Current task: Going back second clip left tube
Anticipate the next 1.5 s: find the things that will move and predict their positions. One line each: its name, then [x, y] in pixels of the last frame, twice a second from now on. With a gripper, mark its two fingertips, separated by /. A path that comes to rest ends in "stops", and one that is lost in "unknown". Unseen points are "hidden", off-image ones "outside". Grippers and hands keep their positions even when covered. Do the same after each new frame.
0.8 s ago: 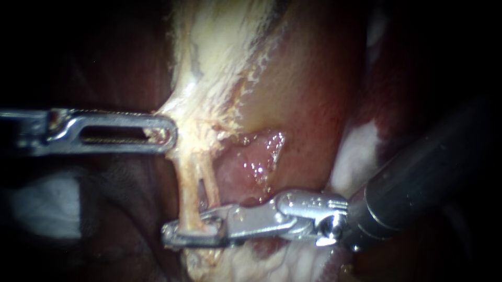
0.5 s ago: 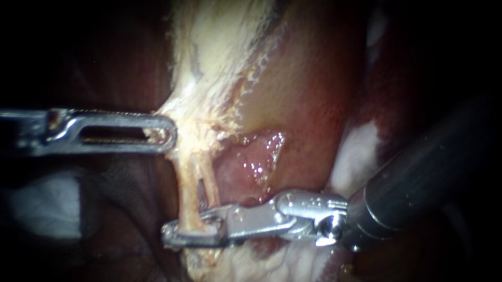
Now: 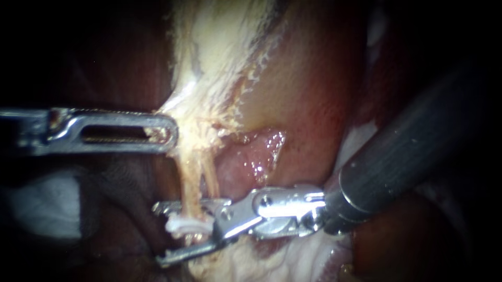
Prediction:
white plastic surgical clip: [190, 225] [203, 221] stops
right gripper: [154, 208]/[158, 262] [171, 203]/[177, 259] [230, 178]/[236, 238] [289, 152]/[296, 216]

